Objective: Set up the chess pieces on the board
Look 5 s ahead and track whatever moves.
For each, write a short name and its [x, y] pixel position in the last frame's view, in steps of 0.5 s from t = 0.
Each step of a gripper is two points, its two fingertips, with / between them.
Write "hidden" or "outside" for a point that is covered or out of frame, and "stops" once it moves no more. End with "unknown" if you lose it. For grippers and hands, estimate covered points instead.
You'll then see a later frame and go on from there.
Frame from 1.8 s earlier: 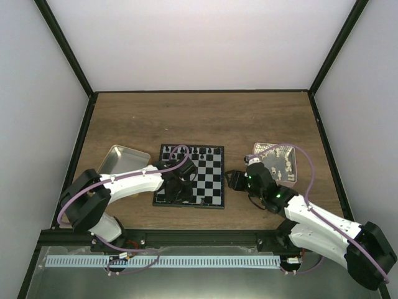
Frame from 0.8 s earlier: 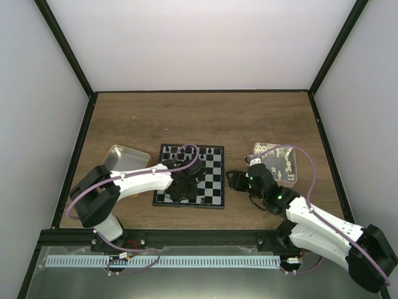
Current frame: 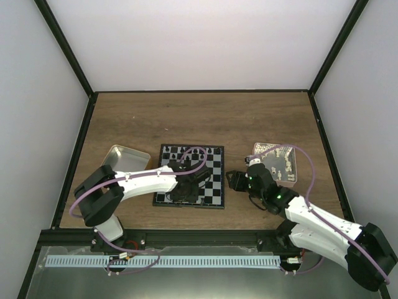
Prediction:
black pawn: hidden hidden hidden hidden hidden hidden [206, 178] [207, 177] [207, 176] [207, 175] [208, 169]
robot's left gripper: [185, 197]/[191, 198] [185, 197]/[189, 197] [185, 195]/[189, 195] [187, 194]/[190, 194] [197, 182]/[199, 183] [201, 171]/[204, 172] [205, 174]/[207, 176] [207, 176]/[208, 178] [207, 175]/[208, 178] [206, 175]/[207, 178] [199, 167]/[209, 181]
robot's right gripper: [227, 173]/[238, 175] [227, 173]/[238, 175] [225, 174]/[237, 176] [222, 177]/[233, 178] [213, 172]/[221, 173] [207, 165]/[215, 165] [206, 169]/[213, 169] [205, 173]/[209, 172] [204, 173]/[206, 172] [205, 174]/[206, 174] [207, 170]/[208, 170]

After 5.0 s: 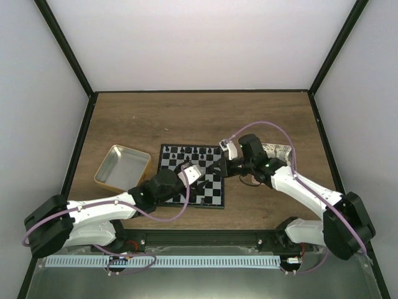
black pawn: [208, 169] hidden hidden hidden hidden hidden hidden [217, 157] stops
robot's left gripper: [198, 166]/[208, 180] [166, 150]/[183, 158] [161, 153]/[180, 159] [164, 154]/[183, 161] [165, 154]/[184, 160] [166, 155]/[185, 161] [167, 154]/[188, 161] [153, 151]/[175, 154] [145, 151]/[167, 152] [139, 154]/[161, 153] [138, 156]/[161, 155]
robot's right gripper: [208, 169]/[209, 169] [219, 162]/[220, 162] [217, 155]/[218, 155] [216, 155]/[217, 154] [215, 154]/[217, 154] [215, 155]/[218, 155] [214, 154]/[225, 153] [202, 180]/[215, 178] [197, 200]/[207, 200] [198, 199]/[205, 199] [197, 195]/[201, 195]

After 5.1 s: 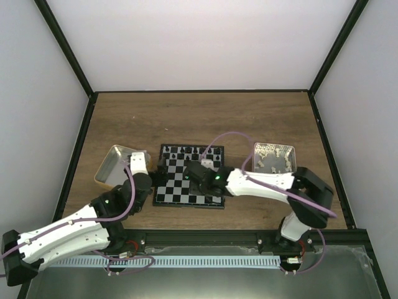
black pawn: hidden [186, 151] [183, 158] [184, 160] [186, 160] [187, 160] [187, 160] [187, 161] [185, 163] hidden hidden
robot's left gripper: [143, 159]/[165, 159] [169, 162]/[184, 168] [181, 161]/[187, 165] [184, 161]/[188, 164] [185, 161]/[190, 165] [186, 161]/[189, 164] [186, 161]/[187, 162] [188, 162]/[189, 162] [176, 160]/[176, 160] [172, 145]/[173, 145] [171, 145]/[172, 145]
robot's right gripper: [195, 186]/[199, 186] [188, 151]/[191, 152] [183, 153]/[185, 156] [185, 155]/[187, 157] [187, 156]/[188, 158] [186, 155]/[188, 158] [186, 155]/[187, 157] [190, 152]/[198, 159] [215, 163]/[227, 168] [226, 162]/[239, 167] [230, 164]/[243, 168]

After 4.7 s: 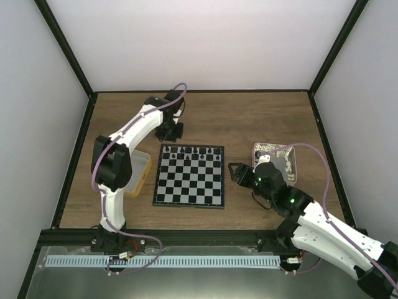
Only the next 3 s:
robot's left gripper: [172, 140]/[173, 140] [172, 145]/[173, 145] [172, 146]/[173, 146] [172, 147]/[173, 147] [171, 147]/[175, 148] [166, 137]/[176, 139] [136, 129]/[160, 131]
robot's right gripper: [229, 164]/[242, 169] [230, 164]/[243, 168] [230, 163]/[243, 167] [230, 163]/[243, 167] [230, 163]/[243, 167] [229, 164]/[243, 168] [235, 161]/[256, 163]

